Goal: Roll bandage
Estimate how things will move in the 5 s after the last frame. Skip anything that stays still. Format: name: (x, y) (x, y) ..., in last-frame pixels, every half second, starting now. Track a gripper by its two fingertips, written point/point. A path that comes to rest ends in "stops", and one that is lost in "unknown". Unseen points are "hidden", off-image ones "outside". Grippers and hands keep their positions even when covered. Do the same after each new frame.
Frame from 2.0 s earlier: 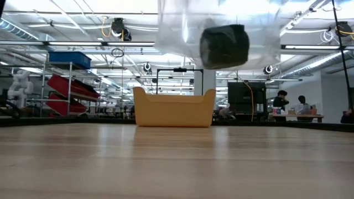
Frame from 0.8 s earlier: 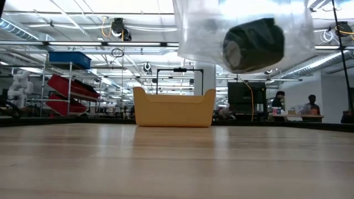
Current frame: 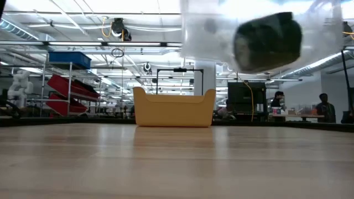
clear plastic zipper bag: (261, 21) (322, 5) (256, 25) (277, 35) (271, 38) (265, 41) (270, 44) (273, 57) (291, 63) stops
dark green bandage roll: (268, 43) (329, 9) (260, 47) (321, 48) (299, 63) (284, 72) (293, 72) (310, 93) (334, 96) stops
red bandage roll: hidden hidden (216, 44) (264, 35) (243, 45) (233, 51) (244, 51) (253, 79) (281, 83) stops

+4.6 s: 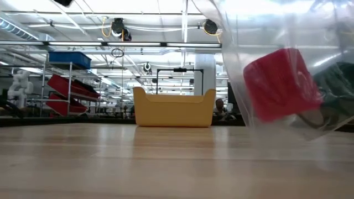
clear plastic zipper bag: (293, 64) (294, 64) (294, 64) (289, 67) (276, 74) (264, 72) (258, 69) (256, 69) (257, 69) (264, 69) (250, 68)
dark green bandage roll: (334, 97) (337, 97) (340, 97) (340, 103) (336, 120) (291, 124) (264, 123) (268, 123) (270, 124) (285, 124) (275, 123)
red bandage roll: (282, 85) (284, 84) (287, 83) (277, 81) (247, 78) (216, 74) (202, 74) (201, 75) (206, 79) (222, 84) (211, 80)

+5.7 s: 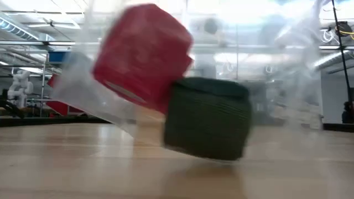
clear plastic zipper bag: (196, 64) (166, 60) (163, 59) (160, 61) (160, 61) (171, 56) (213, 32) (211, 8) (202, 19) (190, 38) (183, 64)
dark green bandage roll: (207, 119) (167, 108) (158, 106) (141, 109) (142, 109) (158, 101) (205, 57) (212, 17) (206, 35) (196, 59) (190, 84)
red bandage roll: (143, 58) (108, 43) (101, 41) (92, 40) (93, 42) (108, 38) (163, 19) (183, 5) (184, 26) (180, 51) (175, 78)

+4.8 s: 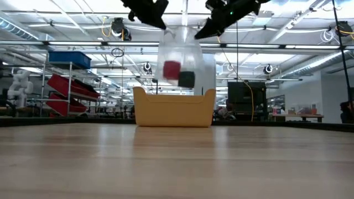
clear plastic zipper bag: (180, 57) (188, 73) (185, 80) (181, 87) (178, 92) (174, 96) (170, 101) stops
dark green bandage roll: (186, 80) (196, 90) (187, 95) (178, 100) hidden hidden hidden hidden hidden hidden hidden
red bandage roll: (171, 70) (180, 90) (171, 92) (163, 95) hidden hidden hidden hidden hidden hidden hidden
left gripper: (164, 29)/(166, 28) (160, 63)/(162, 61) (157, 65)/(159, 64) (154, 67)/(156, 66) (154, 49)/(156, 47) (155, 30)/(157, 27) (155, 12)/(157, 8) (148, 15)/(150, 12) (141, 19)/(143, 15) (129, 43)/(131, 39) (119, 56)/(121, 52)
right gripper: (196, 39)/(195, 36) (195, 52)/(194, 50) (197, 60)/(196, 58) (200, 67)/(198, 66) (211, 50)/(210, 48) (223, 32)/(222, 30) (235, 15)/(233, 12) (259, 17)/(257, 14) (283, 19)/(281, 15) (264, 48)/(263, 44) (261, 63)/(260, 60)

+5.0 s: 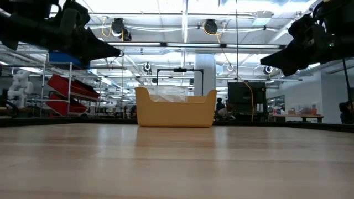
left gripper: (119, 56)/(121, 52) (114, 55)/(116, 51) (109, 54)/(111, 50) (102, 47)/(104, 43) (97, 40)/(98, 36) (90, 41)/(91, 38) (91, 46)/(92, 42) stops
right gripper: (261, 63)/(260, 60) (261, 67)/(260, 64) (261, 72)/(259, 69) (263, 65)/(262, 61) (265, 71)/(263, 68) (266, 65)/(264, 62) (270, 59)/(269, 56) (272, 55)/(271, 52) (274, 54)/(272, 50) (277, 51)/(276, 47) (280, 48)/(280, 44)

